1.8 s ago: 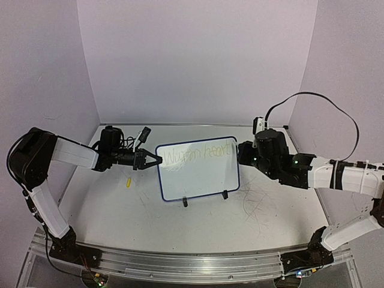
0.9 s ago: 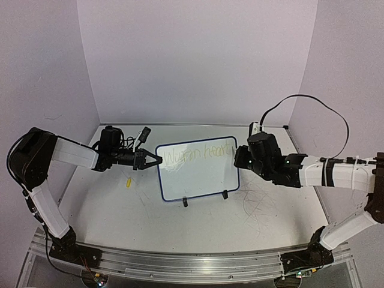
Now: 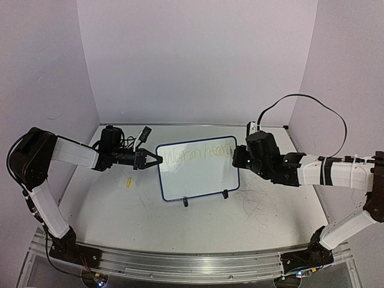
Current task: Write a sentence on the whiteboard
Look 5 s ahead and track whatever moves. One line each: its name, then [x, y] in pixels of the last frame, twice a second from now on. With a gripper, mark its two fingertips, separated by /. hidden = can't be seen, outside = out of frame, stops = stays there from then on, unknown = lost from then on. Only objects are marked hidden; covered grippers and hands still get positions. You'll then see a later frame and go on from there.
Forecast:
yellow whiteboard marker: [238, 151] [239, 153] [241, 156] [238, 158] [237, 161] [203, 171] [185, 178] [184, 177] stops
right gripper: [235, 151]/[236, 147] [235, 153]/[237, 149] [238, 157]/[239, 153] [235, 158]/[236, 155] [230, 161]/[232, 158] [198, 171]/[199, 168] [179, 178]/[181, 175] [179, 177]/[181, 174] [178, 177]/[180, 173] stops

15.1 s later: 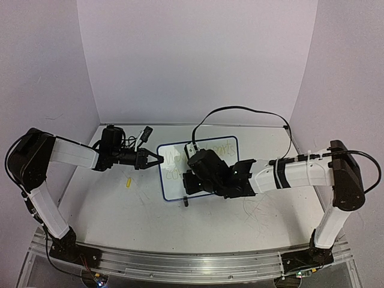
yellow whiteboard marker: [187, 177] [186, 180] [185, 176] [185, 174] [188, 175] [189, 180] [192, 175] stops
right gripper: [182, 176]/[185, 173] [181, 179]/[184, 176] [181, 175]/[183, 172] [181, 173]/[184, 170] [183, 173]/[185, 170] [185, 179]/[187, 176] [188, 174]/[190, 171] stops

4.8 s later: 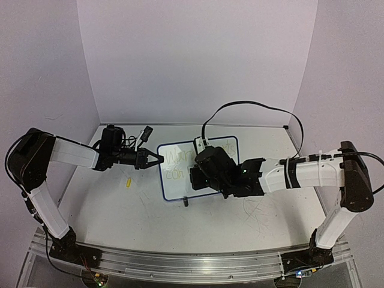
yellow whiteboard marker: [194, 172] [192, 174] [191, 175] [191, 176] [190, 178] [191, 177] [193, 174] [195, 174] [200, 172] stops
right gripper: [190, 170]/[192, 167] [187, 173]/[189, 170] [186, 174]/[188, 171] [186, 175]/[188, 172] [186, 177]/[188, 174] [187, 176]/[189, 173] [188, 173]/[191, 170] [190, 173]/[192, 170] [196, 171]/[198, 168] stops

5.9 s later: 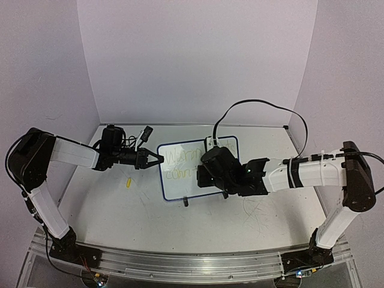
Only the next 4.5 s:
yellow whiteboard marker: [202, 169] [204, 170] [206, 171] [208, 172] [207, 172] [207, 172] [206, 174] [203, 173] [208, 173] [211, 173]
right gripper: [197, 168]/[200, 165] [199, 169]/[201, 166] [201, 170]/[203, 167] [203, 171]/[205, 168] [202, 171]/[204, 168] [201, 172]/[204, 169] [200, 174]/[203, 171] [198, 173]/[200, 170] [203, 172]/[205, 169] [206, 172]/[209, 169]

